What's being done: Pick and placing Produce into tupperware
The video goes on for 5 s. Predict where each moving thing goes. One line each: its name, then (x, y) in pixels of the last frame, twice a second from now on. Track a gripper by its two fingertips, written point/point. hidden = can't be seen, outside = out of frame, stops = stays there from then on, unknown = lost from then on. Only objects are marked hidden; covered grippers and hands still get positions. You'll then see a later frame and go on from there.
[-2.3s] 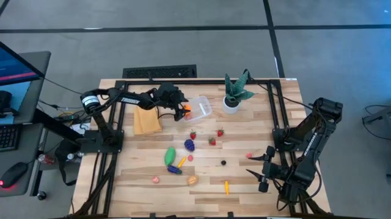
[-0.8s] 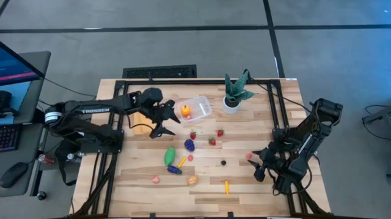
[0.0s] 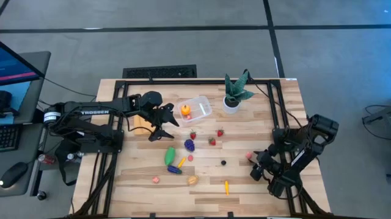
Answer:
small pink toy fruit: (249, 155) (249, 155) (249, 155) (249, 155) (249, 155) (246, 155) (240, 152) (234, 148) (221, 141) (207, 134) (197, 120)
robot's left gripper: (179, 127)/(174, 137) (180, 125)/(175, 136) (180, 125)/(175, 136) (180, 125)/(175, 136) (180, 125)/(175, 136) (180, 125)/(175, 136) (180, 125)/(175, 136) (181, 123)/(177, 134) (180, 119)/(178, 131) (176, 122)/(174, 133) (173, 122)/(171, 133)
robot's right gripper: (248, 159)/(253, 152) (247, 158)/(252, 151) (245, 156)/(251, 150) (246, 155)/(249, 152) (246, 156)/(249, 152) (243, 155)/(246, 152) (239, 154)/(242, 150) (230, 148)/(233, 144) (218, 140)/(220, 136) (204, 135)/(205, 131) (194, 121)/(196, 118)

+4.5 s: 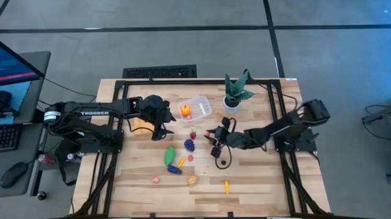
small pink toy fruit: (207, 134) (197, 120) (196, 116) (195, 111) (194, 109) (193, 110) (188, 116) stops
robot's left gripper: (176, 122)/(174, 133) (173, 122)/(171, 133) (170, 121)/(168, 133) (170, 122)/(168, 134) (170, 122)/(168, 134) (170, 122)/(168, 134) (170, 122)/(168, 134) (166, 131)/(164, 142) (169, 132)/(167, 142) (169, 139)/(169, 149) (167, 139)/(171, 147)
robot's right gripper: (204, 135)/(205, 131) (194, 121)/(196, 118) (192, 112)/(194, 109) (192, 110)/(194, 107) (191, 110)/(193, 107) (189, 112)/(192, 108) (187, 114)/(192, 107) (183, 123)/(187, 115) (186, 137)/(188, 129) (201, 161)/(200, 151) (211, 163)/(212, 153)

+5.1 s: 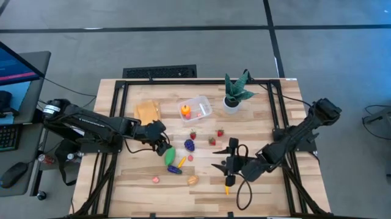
purple toy eggplant: (174, 170) (174, 170) (174, 170) (174, 170) (174, 170) (174, 170) (175, 170) (175, 171) (175, 172) (175, 186) (175, 187)
robot's left gripper: (167, 140)/(171, 147) (165, 147)/(171, 153) (166, 148)/(173, 155) (171, 152)/(176, 160) (171, 153)/(172, 163) (171, 153)/(173, 163) (170, 153)/(173, 163) (171, 152)/(173, 162) (171, 155)/(173, 165) stops

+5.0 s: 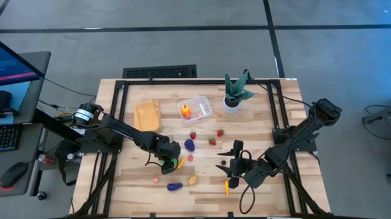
green toy vegetable: (169, 161) (170, 160) (172, 160) (179, 147) (185, 126) (191, 104) (195, 97) (197, 99) (199, 101) (199, 105) (199, 107)
robot's left gripper: (171, 155)/(173, 165) (171, 156)/(172, 164) (174, 155)/(174, 163) (180, 141)/(180, 150) (187, 117)/(188, 126) (194, 99)/(195, 107) (200, 95)/(201, 102) (202, 98)/(205, 104) (203, 99)/(205, 105) (202, 100)/(205, 106) (201, 101)/(204, 109)

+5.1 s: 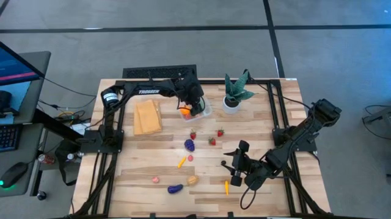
robot's left gripper: (200, 103)/(203, 111) (199, 111)/(200, 120) (183, 123)/(183, 132) (174, 136)/(173, 146) (165, 140)/(163, 152) (152, 143)/(153, 156) (153, 156)/(151, 168) (153, 154)/(152, 166) (154, 158)/(152, 170) (156, 169)/(153, 180) (158, 173)/(156, 185)
robot's right gripper: (222, 164)/(224, 154) (222, 164)/(224, 154) (222, 163)/(224, 154) (221, 160)/(223, 151) (221, 160)/(223, 151) (219, 159)/(221, 150) (217, 155)/(220, 146) stops

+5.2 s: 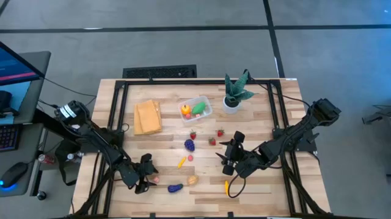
pink toy peach: (156, 179) (156, 179) (156, 179) (156, 178) (156, 176) (155, 177) (156, 175) (161, 163) (167, 139) (174, 116) (181, 106)
robot's left gripper: (158, 172)/(157, 184) (159, 172)/(157, 183) (158, 174)/(157, 182) (158, 175)/(157, 182) (159, 174)/(158, 179) (157, 175)/(156, 180) (158, 173)/(157, 178) (165, 161)/(165, 165) (174, 130)/(174, 135) (177, 107)/(178, 112) (186, 103)/(188, 107)

